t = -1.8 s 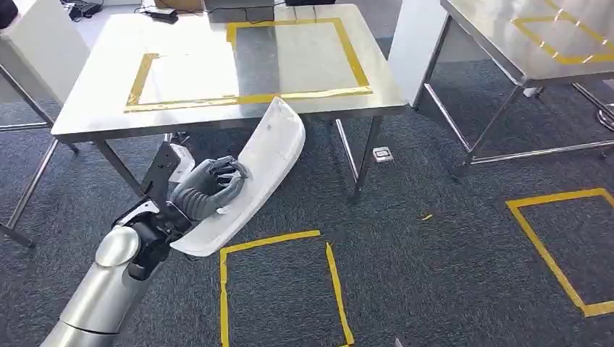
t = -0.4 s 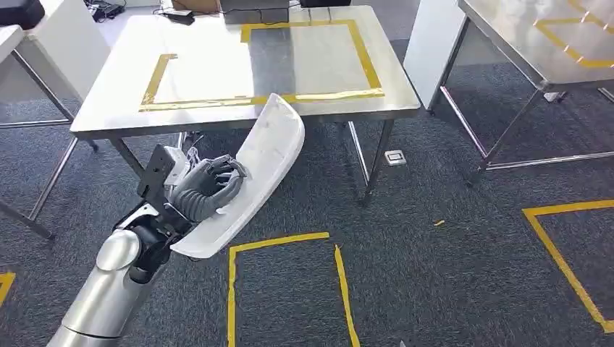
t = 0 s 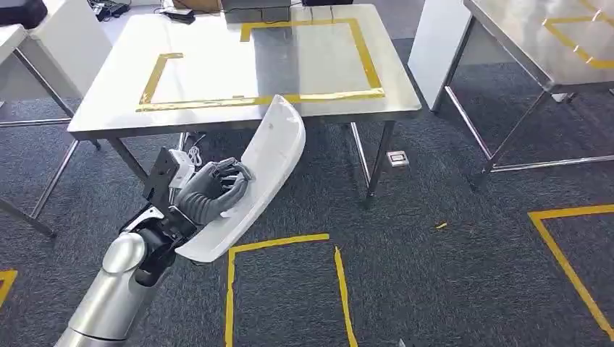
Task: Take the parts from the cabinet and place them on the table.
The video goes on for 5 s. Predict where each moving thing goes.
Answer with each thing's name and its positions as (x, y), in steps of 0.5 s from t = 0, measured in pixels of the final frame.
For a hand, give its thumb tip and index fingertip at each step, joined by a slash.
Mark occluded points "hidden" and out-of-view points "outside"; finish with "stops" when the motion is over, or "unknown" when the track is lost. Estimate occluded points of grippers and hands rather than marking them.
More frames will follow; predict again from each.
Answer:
white curved plastic part: (248, 182) (243, 183) (242, 180) (243, 180) (244, 180) (214, 176) (141, 165) (96, 163) (70, 168) (73, 154) (85, 144)
left robot hand: (239, 165)/(234, 159) (236, 166)/(231, 160) (235, 164)/(230, 158) (234, 164)/(229, 159) (234, 165)/(228, 159) (205, 168)/(200, 161) (134, 173)/(128, 165) (91, 180)/(83, 170) (67, 187)/(57, 177) (69, 174)/(56, 161) (79, 164)/(65, 150)

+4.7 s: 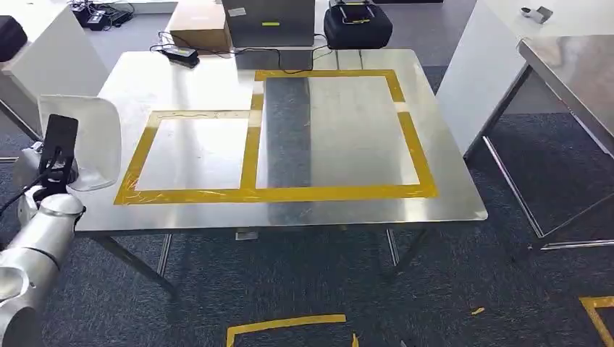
white curved plastic part: (82, 144) (87, 145) (92, 146) (94, 146) (114, 153) (151, 162) (185, 173) (193, 178) (189, 177) (196, 176) (192, 171)
left robot hand: (77, 163)/(62, 150) (81, 164)/(66, 150) (85, 166)/(70, 151) (85, 167)/(71, 152) (99, 163)/(85, 153) (135, 163)/(125, 155) (170, 170)/(163, 162) (179, 177)/(170, 157) (171, 162)/(160, 132) (169, 118)/(158, 89) (182, 87)/(177, 53)

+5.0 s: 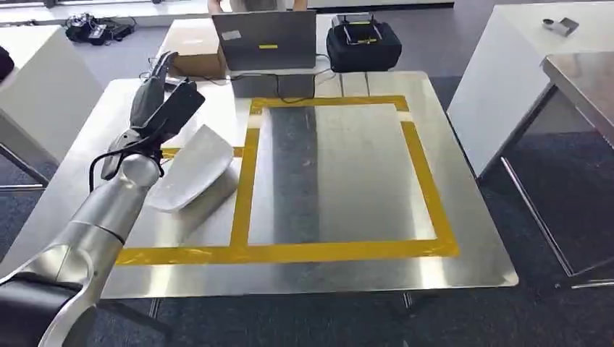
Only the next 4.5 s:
white curved plastic part: (192, 171) (193, 154) (196, 136) (206, 114) (208, 96) (211, 81) (215, 66) (221, 55) (229, 45) (225, 41)
left robot hand: (182, 87)/(177, 53) (196, 89)/(202, 51) (184, 134)/(181, 101) (172, 175)/(161, 144) (161, 200)/(145, 166) (139, 236)/(121, 207) (120, 266)/(102, 243) outside outside outside

